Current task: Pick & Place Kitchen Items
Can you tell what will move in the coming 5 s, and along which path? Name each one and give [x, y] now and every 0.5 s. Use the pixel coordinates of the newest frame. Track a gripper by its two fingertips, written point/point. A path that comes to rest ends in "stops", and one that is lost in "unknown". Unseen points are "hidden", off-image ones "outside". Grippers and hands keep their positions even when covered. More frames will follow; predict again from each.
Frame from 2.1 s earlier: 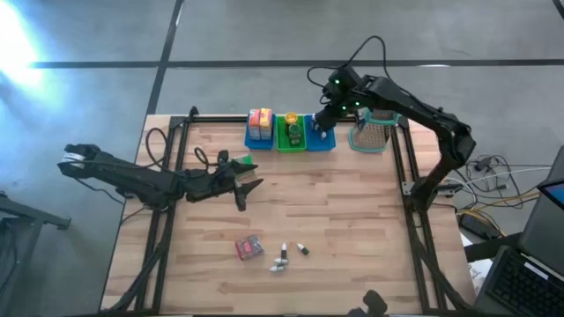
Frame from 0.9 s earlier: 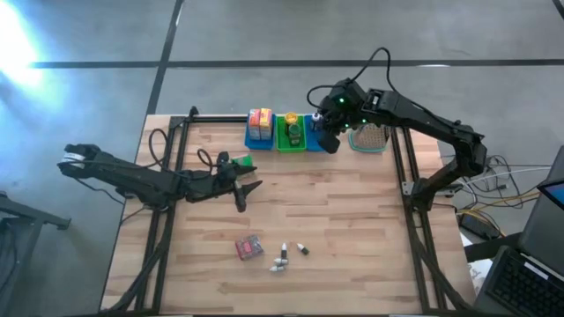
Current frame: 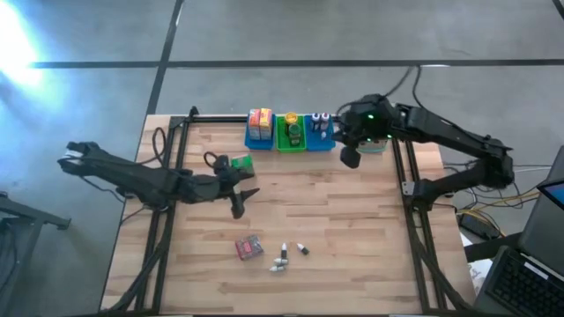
robot's left gripper: [254, 175]/[259, 188] [251, 184]/[255, 198] [250, 180]/[255, 194] [249, 173]/[256, 185] [250, 180]/[256, 192] [251, 188]/[256, 202] stops
robot's right gripper: [331, 138]/[331, 138] [341, 143]/[341, 142] [334, 162]/[334, 161] [319, 191]/[319, 191] [309, 210]/[309, 210] [308, 224]/[308, 223] [299, 241]/[304, 232] [296, 245]/[303, 233] [295, 249]/[302, 238] stops

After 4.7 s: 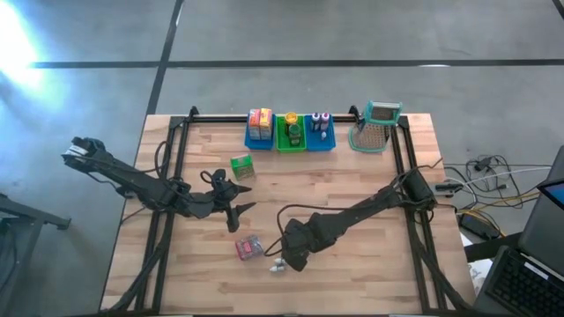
robot's right gripper: [297, 249]/[303, 240] [299, 249]/[304, 241] [301, 246]/[303, 243] [302, 248]/[302, 247] [312, 238]/[313, 233] [320, 232]/[325, 225] [318, 239]/[321, 228] [313, 242]/[313, 229] [313, 243]/[313, 230] [312, 246]/[312, 234] [314, 244]/[313, 235]

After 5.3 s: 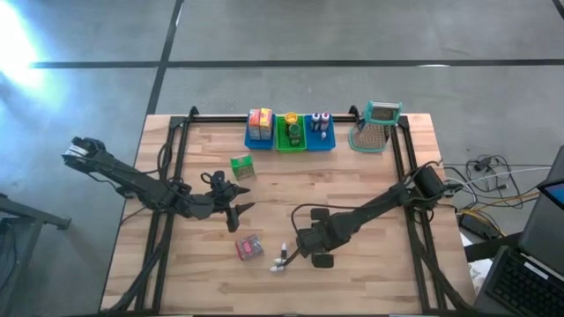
robot's left gripper: [250, 190]/[255, 203] [250, 190]/[255, 203] [251, 185]/[256, 199] [255, 185]/[259, 200] [264, 203]/[264, 220] [282, 213]/[281, 231] [287, 223]/[286, 242] [286, 226]/[284, 245] [288, 221]/[287, 238] stops
robot's right gripper: [314, 243]/[314, 236] [313, 243]/[313, 239] [304, 241]/[304, 237] [296, 235]/[296, 231] [280, 236]/[280, 232] [278, 234]/[278, 229] [278, 234]/[278, 229] [278, 234]/[277, 229] [277, 233]/[277, 228] [277, 232]/[277, 228] [278, 237]/[278, 223]

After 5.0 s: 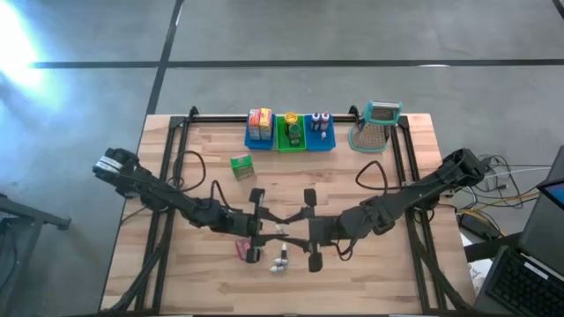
small dark bottle with white cap: [279, 229] [263, 196] [264, 195] [264, 195] [264, 195] [264, 195] [264, 195] [264, 195] hidden hidden hidden
robot's left gripper: [289, 224]/[288, 235] [287, 212]/[287, 222] [265, 202]/[266, 211] [254, 192]/[256, 201] [247, 188]/[250, 196] [254, 182]/[252, 190] [261, 184]/[256, 189] [260, 180]/[255, 185] [266, 183]/[260, 187] [265, 187]/[258, 191] [265, 190]/[259, 194]
robot's right gripper: [278, 237]/[278, 223] [285, 230]/[286, 213] [290, 220]/[293, 208] [294, 222]/[296, 213] [292, 208]/[295, 202] [306, 201]/[309, 195] [322, 193]/[327, 183] [330, 184]/[336, 175] [333, 178]/[339, 169] stops

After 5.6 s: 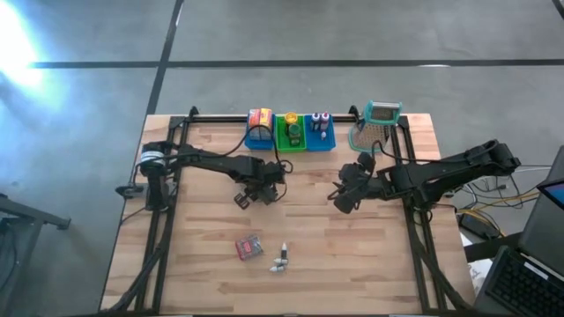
small dark bottle with white cap: hidden hidden [289, 203] [311, 199] [322, 201] [327, 197] [328, 195] [328, 195] [328, 195] [329, 185] [329, 156]
robot's left gripper: [263, 191]/[260, 194] [265, 196]/[263, 201] [283, 208]/[281, 212] [317, 197]/[315, 202] [324, 200]/[323, 205] [329, 194]/[328, 200] [330, 194]/[329, 200] [330, 193]/[329, 199] [330, 192]/[328, 201] [308, 166]/[309, 180] [284, 159]/[287, 171]
robot's right gripper: [333, 182]/[339, 173] [333, 181]/[337, 174] [330, 190]/[333, 183] [332, 199]/[334, 193] [331, 202]/[334, 191] [330, 202]/[333, 191] [328, 201]/[331, 192] [328, 195]/[329, 191] [328, 195]/[329, 191] [328, 185]/[329, 182] [326, 156]/[328, 154]

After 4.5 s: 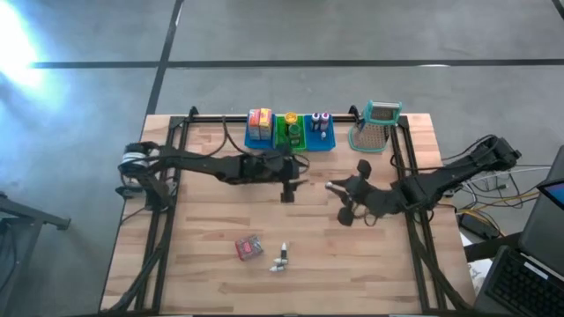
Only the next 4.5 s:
small dark bottle with white cap: [329, 185] [329, 156] [324, 145] [318, 138] [315, 134] stops
robot's left gripper: [308, 166]/[309, 180] [284, 159]/[287, 171] [273, 158]/[276, 169] stops
robot's right gripper: [328, 185]/[329, 182] [326, 156]/[328, 154] [325, 139]/[327, 137] [313, 138]/[315, 136] [311, 130]/[312, 129] stops

